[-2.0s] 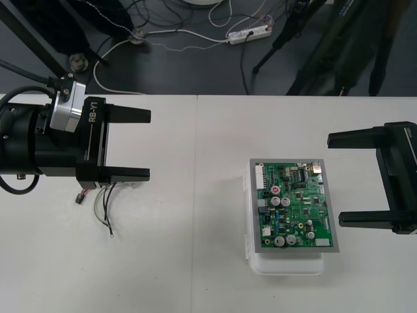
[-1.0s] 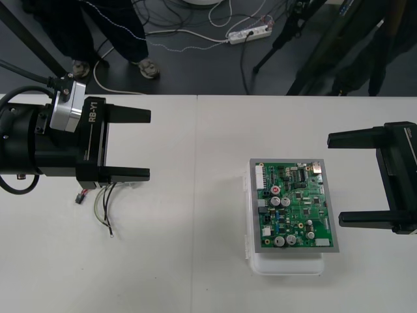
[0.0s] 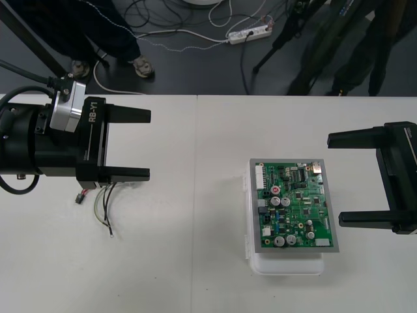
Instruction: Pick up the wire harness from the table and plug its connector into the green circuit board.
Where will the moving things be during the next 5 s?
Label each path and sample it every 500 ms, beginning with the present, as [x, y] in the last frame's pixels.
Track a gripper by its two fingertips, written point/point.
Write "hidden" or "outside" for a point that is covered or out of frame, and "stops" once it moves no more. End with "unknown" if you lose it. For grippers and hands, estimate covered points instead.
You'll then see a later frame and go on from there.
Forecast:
robot's left gripper: [146, 175]/[149, 124] [146, 175]/[149, 124] [145, 181]/[146, 133] [131, 185]/[134, 138] [101, 185]/[119, 142] [84, 179]/[118, 157] [91, 176]/[123, 185] [94, 172]/[122, 187] [114, 159]/[132, 181] [119, 165]/[134, 187] [119, 169]/[130, 193]
robot's right gripper: [338, 211]/[327, 143] [330, 217]/[318, 151] [336, 222]/[320, 150] [323, 226]/[315, 152] [299, 237]/[289, 164] [292, 235]/[287, 161] [291, 226]/[288, 153] stops

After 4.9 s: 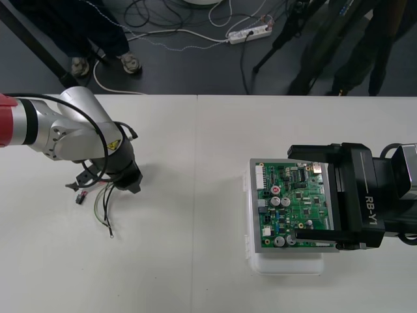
wire harness with connectors: [108, 196] [108, 196] [108, 196] [108, 196] [108, 196] [108, 195] [114, 193] [126, 177] [132, 170] [137, 169] [149, 163]
robot's left gripper: [120, 168]/[131, 192] [120, 171]/[131, 194] [123, 167]/[133, 190] [121, 169]/[130, 191] [122, 174]/[128, 186] [123, 175]/[127, 184] [127, 175]/[132, 183] [136, 155]/[143, 162] [135, 145]/[143, 149] [125, 144]/[135, 139] [125, 144]/[133, 133]
robot's right gripper: [291, 225]/[288, 153] [288, 221]/[285, 151] [278, 218]/[275, 149] stops

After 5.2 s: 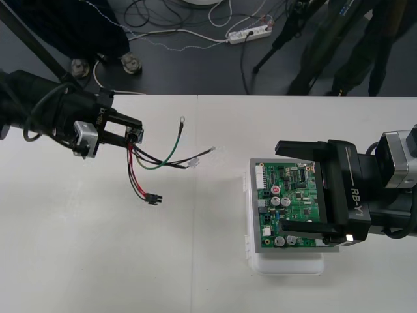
wire harness with connectors: [156, 158] [173, 172] [174, 169] [175, 166] [182, 174] [203, 199] [219, 214] stops
robot's left gripper: [132, 146]/[138, 132] [145, 173]/[150, 157] [156, 185]/[158, 170] [163, 195]/[165, 181] [172, 221]/[176, 207] [192, 256]/[199, 243] [200, 272]/[210, 259] [201, 279]/[213, 267] stops
robot's right gripper: [278, 218]/[275, 149] [278, 218]/[275, 149] [280, 218]/[275, 150] [280, 220]/[275, 151] [281, 219]/[274, 153] [283, 218]/[277, 152] [290, 221]/[281, 154] [306, 194]/[288, 133] [301, 150]/[283, 99] [286, 140]/[261, 98] [278, 157]/[238, 116]

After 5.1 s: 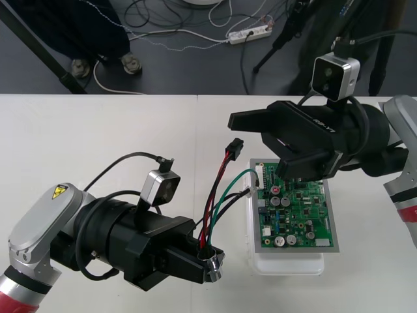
wire harness with connectors: [222, 213] [222, 213] [222, 213] [222, 213] [222, 214] [222, 209] [223, 203] [220, 203] [226, 201] [245, 196] [263, 190]
robot's left gripper: [200, 277]/[213, 267] [200, 277]/[213, 267] [201, 277]/[213, 267] [201, 277]/[214, 267] [201, 277]/[214, 267] [201, 277]/[214, 267] [186, 289]/[224, 258] [183, 282]/[218, 247] [162, 251]/[197, 213] [163, 227]/[188, 185] [194, 202]/[202, 149]
robot's right gripper: [276, 163]/[232, 122] [267, 171]/[220, 128] [274, 169]/[222, 123] [274, 168]/[222, 123] [249, 147]/[241, 140] [248, 146]/[243, 141] [248, 146]/[243, 141] [254, 157]/[249, 152] [282, 171]/[276, 166] [316, 191]/[310, 185] [309, 178]/[306, 172]

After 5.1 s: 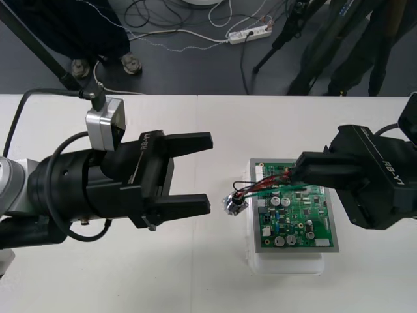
wire harness with connectors: [267, 189] [273, 182] [275, 179] [275, 178] [271, 177] [263, 175] [256, 173] [244, 181] [234, 184] [232, 190] [232, 194]
robot's left gripper: [203, 204]/[208, 148] [237, 210]/[236, 154] [248, 197]/[243, 138] [244, 210]/[242, 149] [232, 200]/[233, 138] [233, 200]/[234, 137] [235, 198]/[235, 134] [236, 196]/[235, 133] [236, 195]/[236, 132] [236, 194]/[236, 130] [236, 191]/[236, 128]
robot's right gripper: [303, 168]/[301, 162] [300, 148]/[298, 143] [305, 152]/[304, 146] [305, 152]/[304, 146] [304, 152]/[303, 146] [304, 149]/[302, 143] [295, 143]/[294, 137] [271, 155]/[271, 149] [260, 156]/[259, 150] [256, 158]/[255, 152] [259, 167]/[258, 161]

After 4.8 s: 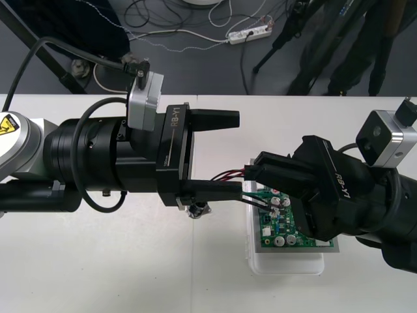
wire harness with connectors: [232, 194] [233, 194] [232, 193] [232, 191] [233, 190] [234, 190] [234, 188] [233, 188] [225, 189] [213, 191] [203, 196]
robot's left gripper: [236, 192]/[236, 129] [238, 196]/[239, 133] [239, 189]/[239, 137] [239, 177]/[239, 146] [240, 174]/[241, 154] [242, 168]/[242, 167] [242, 168]/[242, 167] [242, 166]/[242, 166] [237, 161]/[237, 160] [207, 171]/[207, 171] [192, 193]/[192, 192]
robot's right gripper: [258, 166]/[257, 160] [259, 167]/[258, 161] [259, 168]/[258, 161] [259, 167]/[258, 161] [260, 167]/[259, 161] [261, 161]/[260, 155] [261, 161]/[260, 155] [267, 194]/[257, 135] [285, 205]/[276, 145] [317, 216]/[311, 158] [344, 218]/[338, 165]

